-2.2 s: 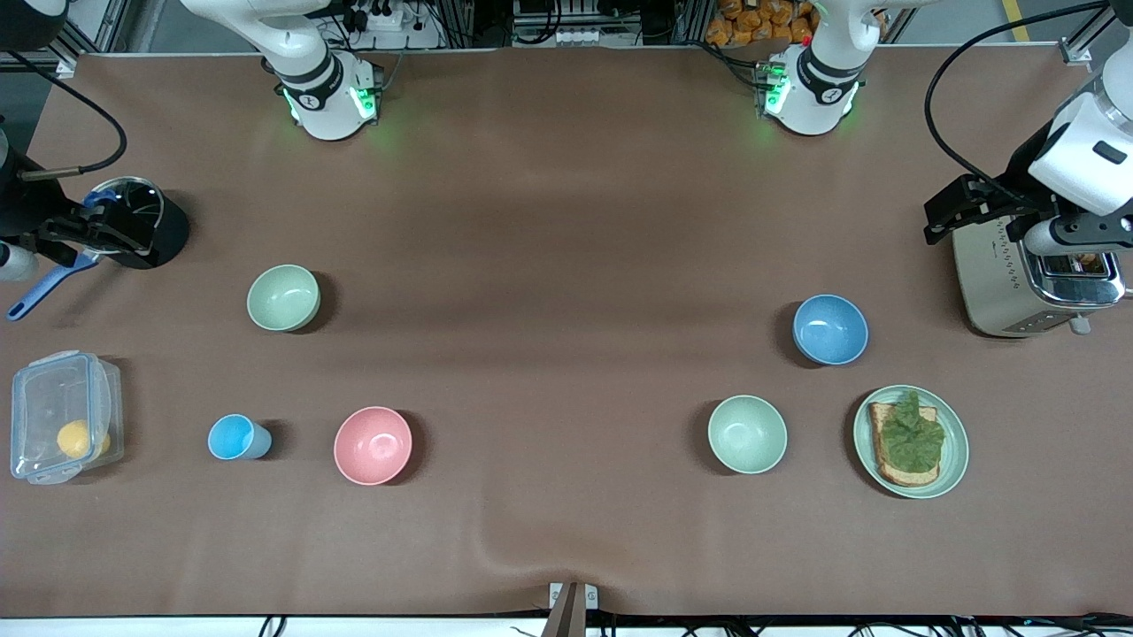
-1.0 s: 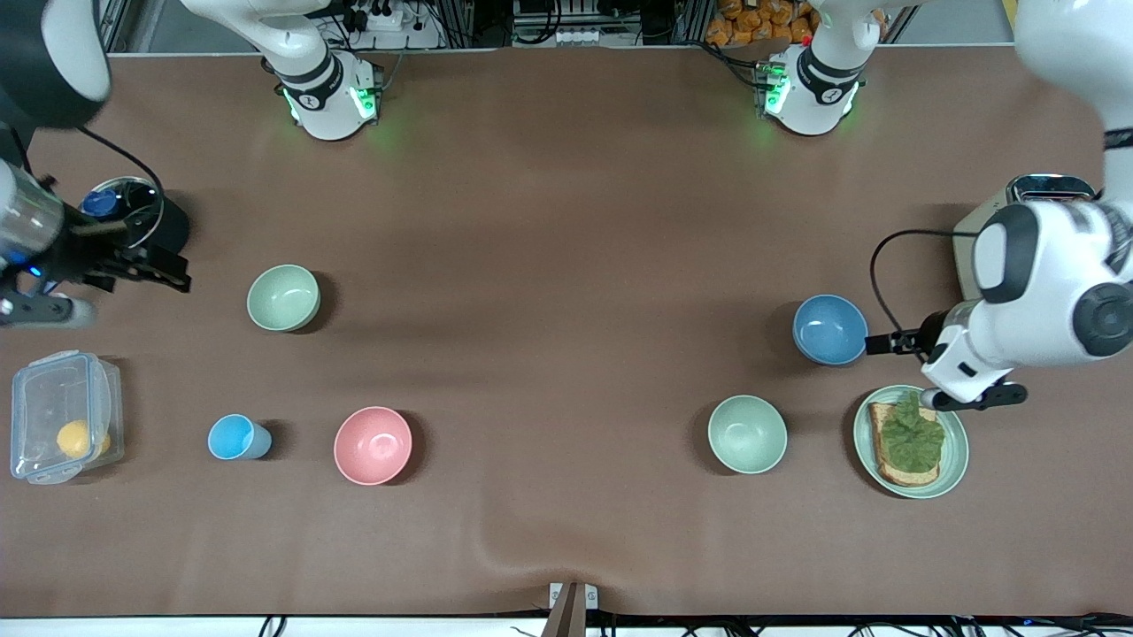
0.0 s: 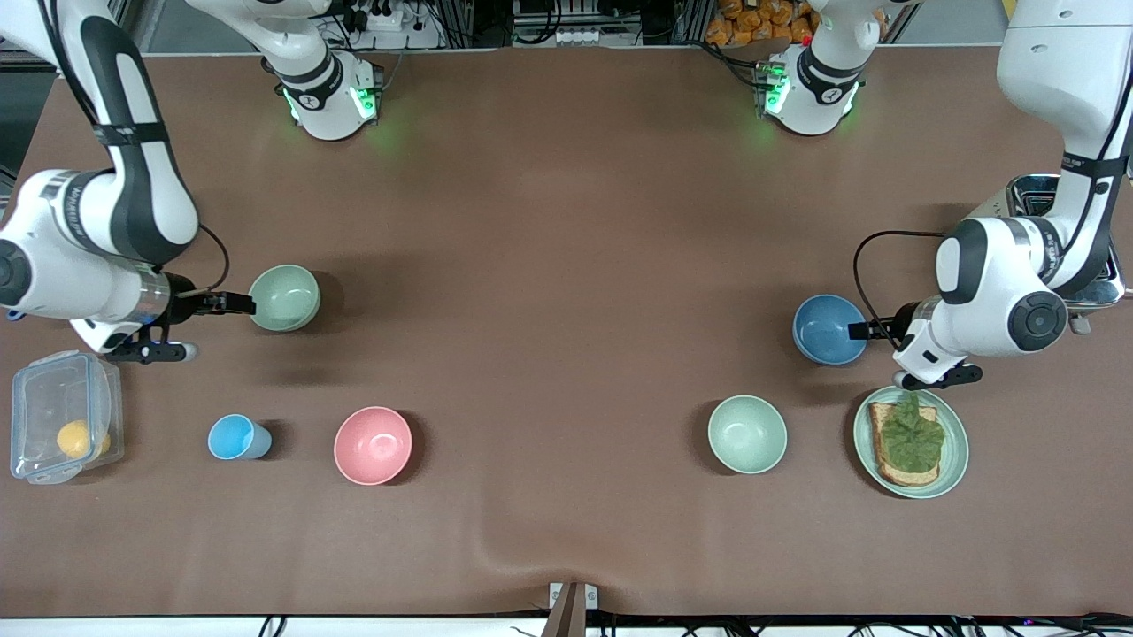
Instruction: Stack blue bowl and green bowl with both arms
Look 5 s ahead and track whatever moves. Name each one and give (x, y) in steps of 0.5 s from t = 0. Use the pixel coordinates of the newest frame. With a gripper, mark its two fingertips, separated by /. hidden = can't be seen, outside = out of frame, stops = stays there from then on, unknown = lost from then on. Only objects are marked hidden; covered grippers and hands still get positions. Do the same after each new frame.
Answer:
green bowl: (283, 297) (283, 297) (283, 297) (283, 302) (309, 307) (361, 308) (444, 302) (513, 286) (568, 284) (583, 289) (583, 291)
blue bowl: (830, 329) (830, 329) (830, 329) (832, 333) (835, 343) (838, 354) (831, 358) (783, 358) (751, 355) (733, 349) (706, 328)
robot's left gripper: (854, 331)/(898, 325) (850, 331)/(886, 326) (854, 333)/(884, 328) (861, 332)/(871, 331) (864, 339)/(867, 339) (871, 351)/(874, 351) (871, 356)/(873, 356) (818, 354)/(821, 354) (786, 348)/(789, 348) (762, 341)/(765, 340) (735, 324)/(738, 323)
robot's right gripper: (204, 310)/(251, 309) (224, 315)/(270, 311) (216, 319)/(258, 312) (242, 317)/(258, 314) (267, 312)/(269, 312) (331, 308)/(334, 308) (417, 293)/(419, 294) (483, 271)/(485, 272) (543, 269)/(545, 270) (556, 276)/(559, 279) (547, 273)/(569, 288)

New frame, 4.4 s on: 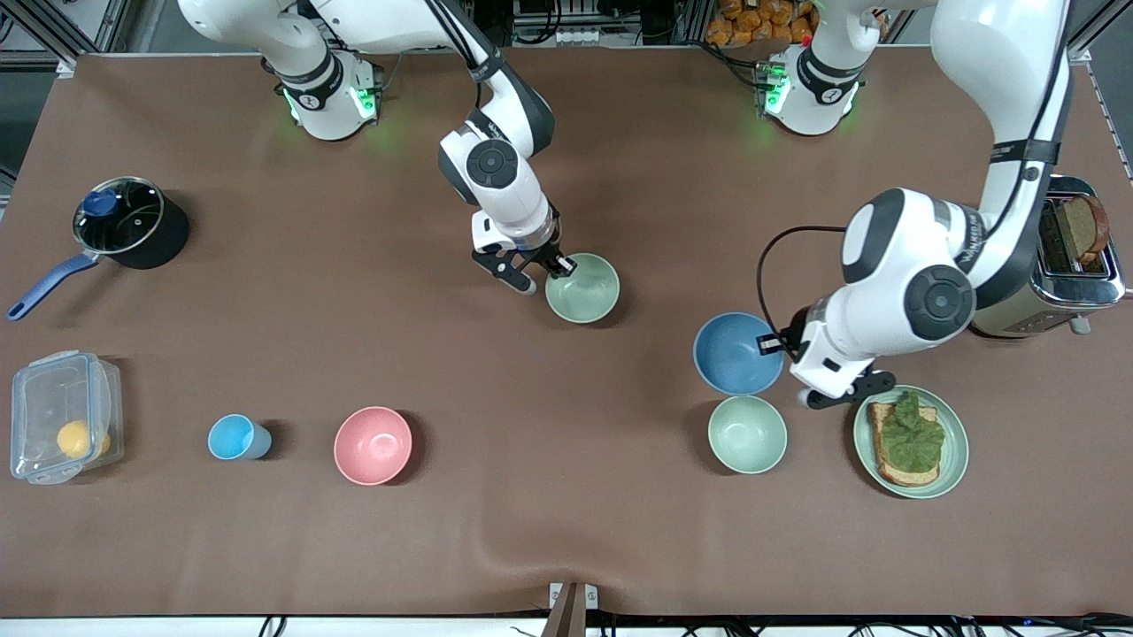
blue bowl: (738, 354) (712, 333) (685, 312) (668, 299) (649, 292) (636, 294) (613, 297) (596, 297) (589, 293) stops
robot's left gripper: (771, 344)/(774, 343) (738, 329)/(741, 328) (718, 303)/(721, 302) (701, 290)/(704, 289) (684, 284)/(687, 283) (668, 286)/(670, 285) (643, 289)/(646, 288) (625, 286)/(628, 285) (620, 282)/(622, 281) stops
robot's right gripper: (555, 274)/(557, 275) (551, 275)/(568, 287) (521, 269)/(552, 302) (522, 280)/(539, 321) (530, 295)/(542, 336) (546, 292)/(555, 333) stops

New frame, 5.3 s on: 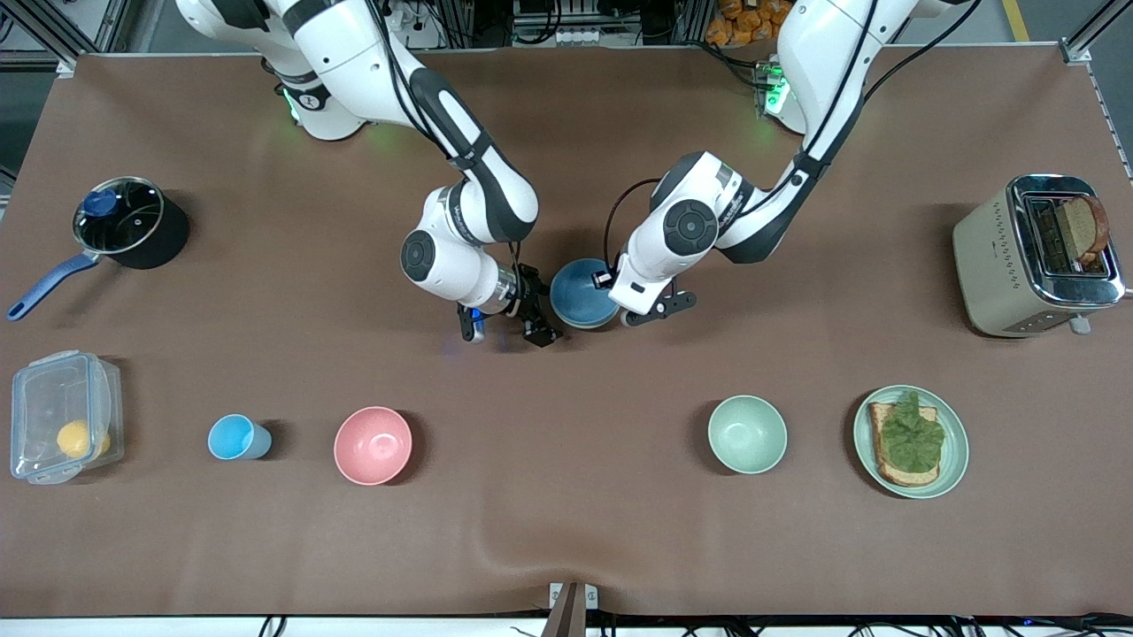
robot's left gripper: (607, 284)/(622, 279) (591, 294)/(632, 277) (668, 292)/(717, 270) (774, 285)/(829, 257) (880, 252)/(942, 227) (924, 218)/(995, 200) (956, 202)/(1033, 194) (951, 199)/(1028, 192) (943, 200)/(1019, 194) (951, 200)/(1026, 193) (952, 200)/(1027, 193)
robot's right gripper: (550, 294)/(559, 334) (528, 291)/(542, 329) (463, 280)/(483, 317) (325, 260)/(353, 301) (232, 254)/(266, 295) (140, 267)/(175, 308) (79, 237)/(137, 259) (91, 230)/(154, 246) (65, 236)/(127, 255) (65, 240)/(133, 252) (73, 241)/(145, 249)

